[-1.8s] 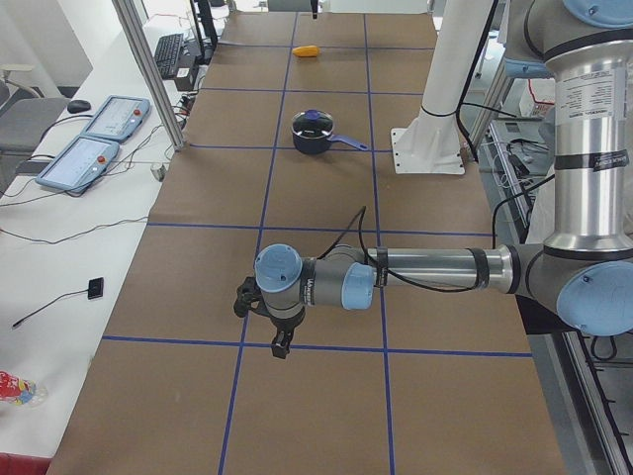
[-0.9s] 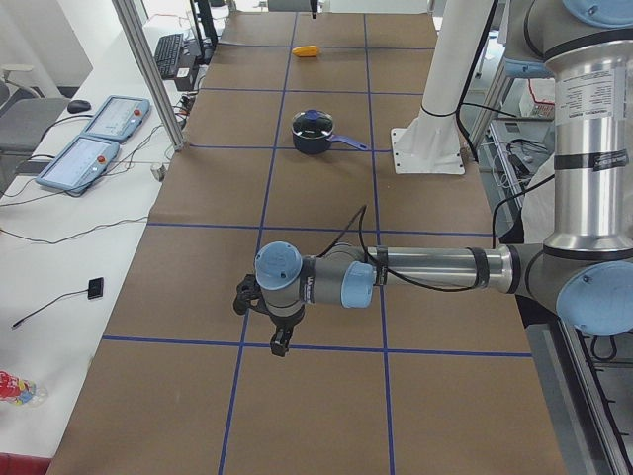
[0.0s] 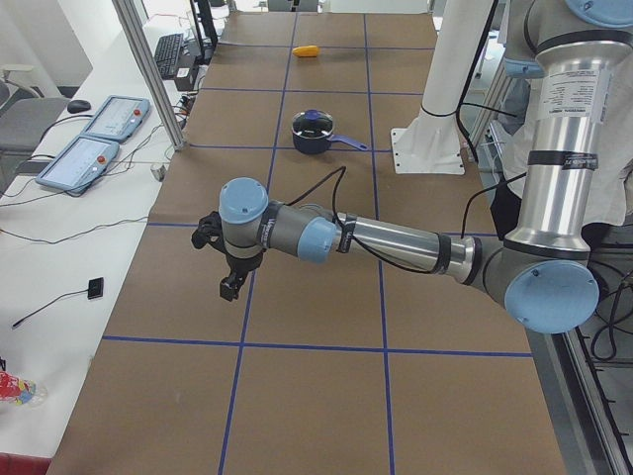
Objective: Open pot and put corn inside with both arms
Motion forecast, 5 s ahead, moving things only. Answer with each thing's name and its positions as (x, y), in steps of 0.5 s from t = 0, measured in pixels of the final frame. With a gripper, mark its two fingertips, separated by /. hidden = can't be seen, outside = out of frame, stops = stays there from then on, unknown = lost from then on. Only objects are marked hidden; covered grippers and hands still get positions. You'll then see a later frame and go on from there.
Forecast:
left gripper: (226, 300)/(234, 294) (228, 244)/(235, 239) (232, 189)/(239, 186) (262, 150)/(266, 146) (288, 126)/(289, 123) (310, 119)/(310, 115) (318, 116)/(318, 112) (317, 118)/(317, 114) stops
right gripper: (293, 12)/(295, 10) (289, 19)/(291, 17) (285, 26)/(287, 24) (290, 26)/(291, 24) (292, 30)/(293, 27) (293, 36)/(294, 33) stops

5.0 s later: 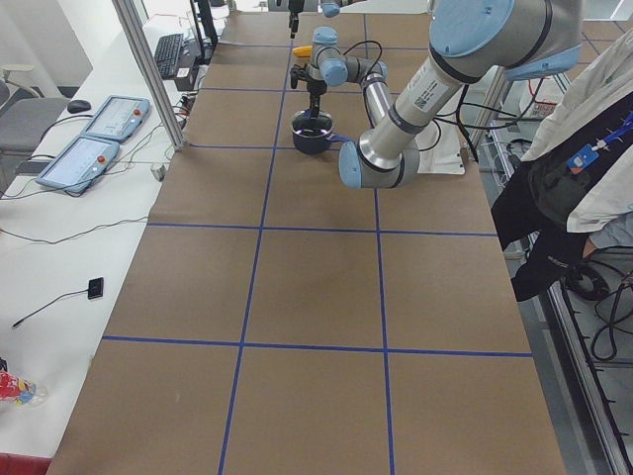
glass lid with blue knob: (313, 122) (311, 135) (309, 147) (307, 175) (305, 235) (304, 273) (304, 281) stops
left gripper: (314, 119)/(314, 116) (310, 131)/(312, 128) (307, 144)/(310, 141) (304, 171)/(308, 168) (300, 233)/(308, 228) (297, 272)/(307, 265) (296, 280)/(307, 272) (280, 292)/(291, 284) (251, 308)/(262, 300) (221, 324)/(232, 317) (217, 333)/(228, 325)
right gripper: (293, 39)/(294, 36) (293, 39)/(294, 36) (293, 39)/(294, 36) (293, 39)/(294, 36) (293, 39)/(294, 36) (293, 39)/(294, 36) (293, 39)/(294, 36) (295, 40)/(296, 37) (298, 43)/(300, 40) (302, 45)/(304, 42) (304, 50)/(306, 46)

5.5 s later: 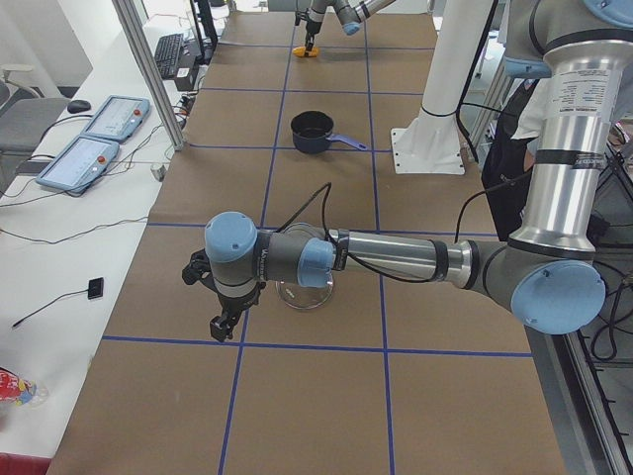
yellow corn cob: (306, 51) (301, 60) (296, 69) (295, 79) (303, 96) (310, 123) (313, 134) stops
left gripper: (218, 340)/(228, 332) (225, 341)/(234, 333) (232, 342)/(239, 334) (238, 342)/(243, 334) (240, 344)/(245, 336) (246, 349)/(251, 340) (252, 354)/(257, 345) (258, 359)/(262, 349) (264, 364)/(268, 354) (268, 366)/(272, 357) (272, 369)/(276, 360)
right gripper: (307, 55)/(309, 50) (301, 64)/(303, 59) (296, 72)/(298, 67) (294, 83)/(296, 78) (301, 96)/(304, 92) (309, 108)/(312, 103) (304, 97)/(306, 94) (289, 74)/(291, 71) (274, 51)/(275, 47) outside outside

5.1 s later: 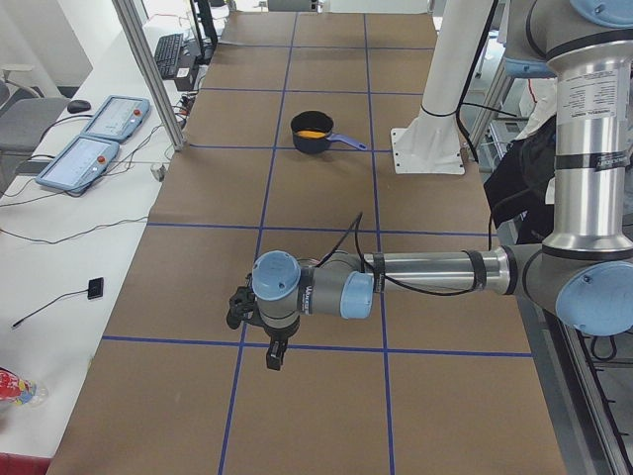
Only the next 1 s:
left gripper: (273, 369)/(277, 360) (283, 373)/(287, 364) (290, 375)/(293, 366)

